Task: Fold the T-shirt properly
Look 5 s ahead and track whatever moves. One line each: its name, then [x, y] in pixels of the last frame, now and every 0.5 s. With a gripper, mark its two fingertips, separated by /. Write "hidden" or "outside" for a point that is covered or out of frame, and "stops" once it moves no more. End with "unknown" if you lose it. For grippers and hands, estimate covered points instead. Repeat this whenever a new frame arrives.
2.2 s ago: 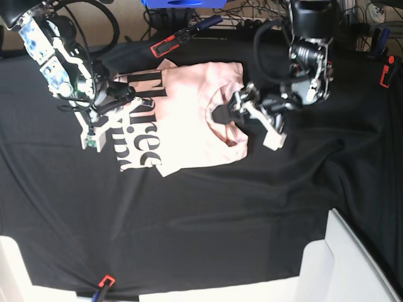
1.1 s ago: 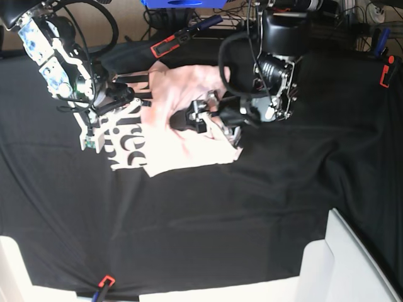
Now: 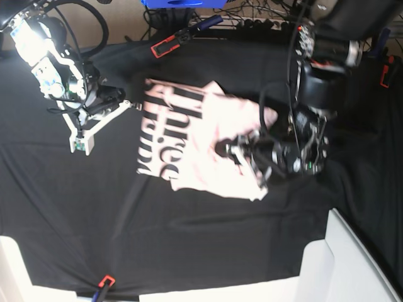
pink T-shirt with black lettering: [204, 141] [188, 175] [173, 178] [165, 188] [164, 191] [166, 187] [165, 188] [162, 191] [158, 194] [156, 199] [157, 202]
robot's left gripper: [223, 147]/[219, 147] [206, 187]/[201, 185] [187, 197]/[183, 193] [175, 208]/[171, 204] [181, 211]/[178, 206] [183, 206]/[180, 201] [183, 207]/[180, 202] [179, 212]/[176, 208] [173, 221]/[170, 216] [168, 216]/[165, 212] [169, 235]/[162, 218]
robot's right gripper: [108, 112]/[108, 112] [108, 114]/[108, 114] [108, 114]/[108, 114] [100, 128]/[100, 128] [114, 184]/[108, 183] [92, 198]/[92, 198] [103, 193]/[102, 193] [107, 178]/[107, 178] [116, 163]/[116, 163] [128, 147]/[128, 147] [129, 144]/[129, 144]

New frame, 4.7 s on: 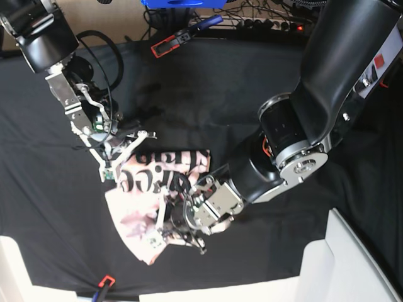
pink T-shirt with black lettering: [156, 201] [157, 203] [158, 223] [158, 213] stops
robot's left gripper: [168, 223]/[165, 218] [172, 240]/[166, 223] [176, 280]/[163, 260] [174, 279]/[157, 264] [159, 211]/[159, 211] [218, 195]/[200, 193] [256, 159]/[240, 166] [258, 142]/[241, 148] [244, 156]/[227, 163] [238, 152]/[223, 160] [223, 160]/[207, 170]
robot's right gripper: [130, 144]/[129, 144] [129, 144]/[129, 144] [131, 141]/[131, 141] [131, 141]/[130, 141] [112, 161]/[111, 161] [105, 172]/[96, 172] [106, 160]/[92, 156] [109, 177]/[100, 168] [111, 165]/[102, 155] [112, 167]/[104, 157] [112, 176]/[104, 166]

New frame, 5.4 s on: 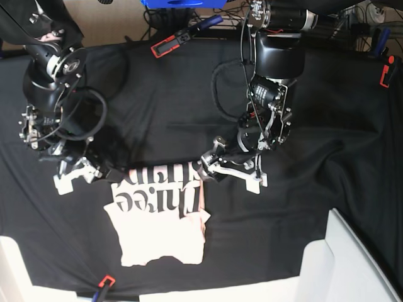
pink T-shirt with black lettering: [158, 213] [158, 213] [158, 214] [157, 213] [154, 208] [151, 199] [148, 190] stops
robot's left gripper: [215, 164]/[200, 173] [217, 169]/[202, 179] [205, 175]/[189, 186] [200, 177]/[195, 181] [192, 172]/[191, 172] [206, 161]/[206, 161] [214, 155]/[214, 155] [224, 155]/[224, 155] [242, 163]/[232, 166] [274, 134]/[262, 131] [274, 91]/[274, 91]
robot's right gripper: [122, 177]/[114, 167] [129, 181]/[121, 171] [129, 185]/[121, 175] [126, 183]/[126, 183] [120, 170]/[119, 169] [119, 156]/[118, 156] [115, 136]/[115, 136] [117, 134]/[113, 130] [76, 143]/[71, 139] [59, 125]/[55, 125] [52, 59]/[51, 59]

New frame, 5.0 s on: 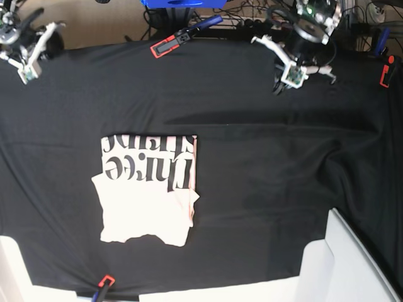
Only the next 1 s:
robot's left gripper: [276, 88]/[276, 88] [269, 28]/[269, 28] outside
robot's right gripper: [50, 56]/[50, 56] [42, 13]/[42, 13] outside

